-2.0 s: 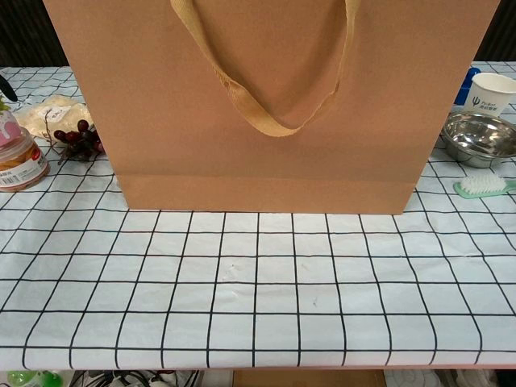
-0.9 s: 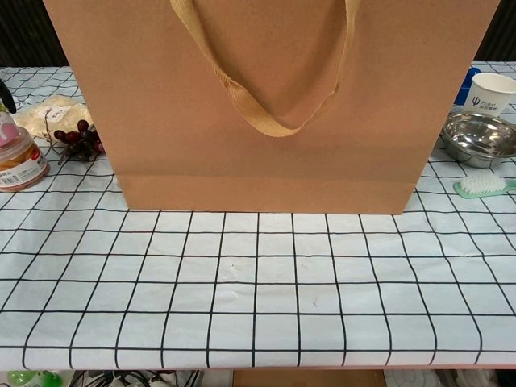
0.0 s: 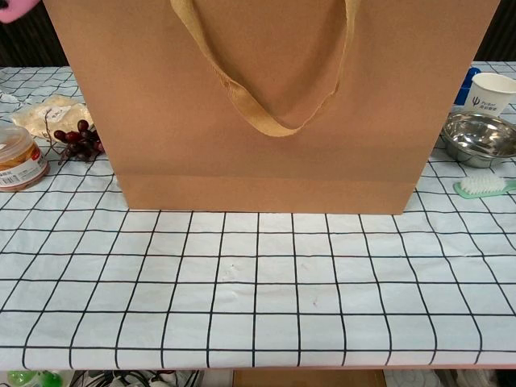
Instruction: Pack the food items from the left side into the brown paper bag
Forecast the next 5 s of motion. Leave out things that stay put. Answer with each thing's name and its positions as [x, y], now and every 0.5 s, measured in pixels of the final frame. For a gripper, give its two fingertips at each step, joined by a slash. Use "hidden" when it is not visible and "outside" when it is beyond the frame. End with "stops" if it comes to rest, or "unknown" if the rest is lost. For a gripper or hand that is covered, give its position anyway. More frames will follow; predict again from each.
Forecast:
clear plastic snack jar: [17, 160] [17, 160] [17, 160] [17, 160] [17, 160] [17, 160] [17, 160] [15, 158] [11, 155] [27, 69] hidden
robot gripper: [6, 6]/[26, 0] outside outside outside outside outside outside [0, 151]/[8, 106] [0, 166]/[21, 130] [21, 91]/[45, 56] outside

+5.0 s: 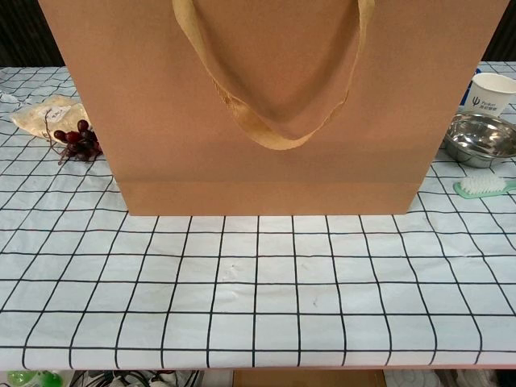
bunch of dark red grapes: [83, 143] [83, 143] [83, 143] [83, 143] [83, 143] [83, 143] [83, 143] [83, 143] [83, 143] [80, 148] [64, 129]
robot gripper: outside outside outside outside outside outside outside [72, 126]/[85, 70] [103, 162]/[111, 110] [90, 164]/[87, 127] [78, 137]/[85, 122]

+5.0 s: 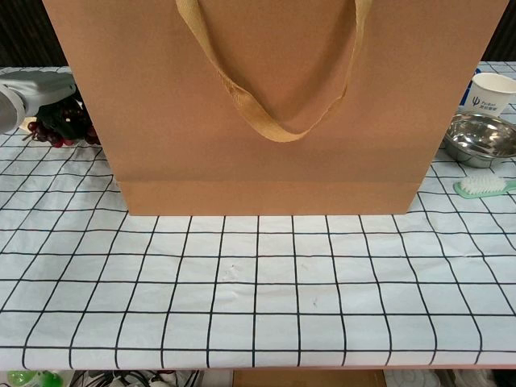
bunch of dark red grapes: [64, 129] [54, 81] hidden hidden hidden hidden hidden hidden hidden hidden hidden
robot gripper: [78, 137]/[85, 122] [65, 85]/[71, 73] outside outside outside outside outside [0, 121]/[19, 65] [38, 123]/[50, 64] [55, 138]/[69, 84] [57, 143]/[71, 98]

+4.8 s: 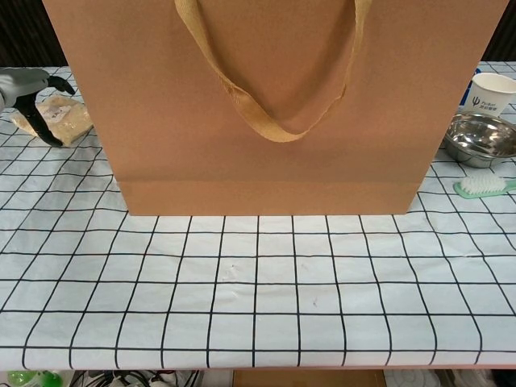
bread in clear wrapper: [54, 119] [51, 120] [42, 90] [36, 73] hidden hidden hidden hidden hidden hidden hidden
robot gripper: [61, 145]/[74, 94] [51, 140]/[65, 106] [43, 100]/[53, 82] [39, 77]/[46, 69] outside outside outside outside outside outside outside

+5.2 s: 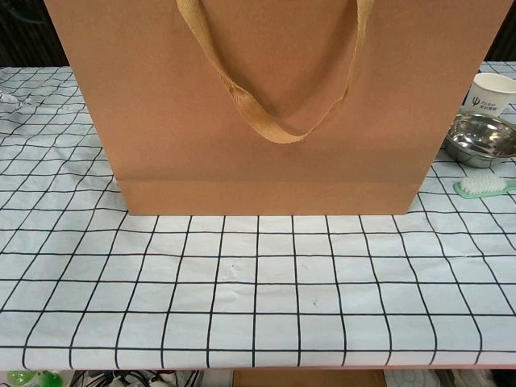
robot gripper: outside [77, 79]/[94, 34] [87, 90]/[105, 45] [100, 118]/[115, 73] [99, 132]/[114, 87] [97, 131]/[107, 103] [91, 115]/[100, 99] [77, 77]/[85, 64] outside outside outside

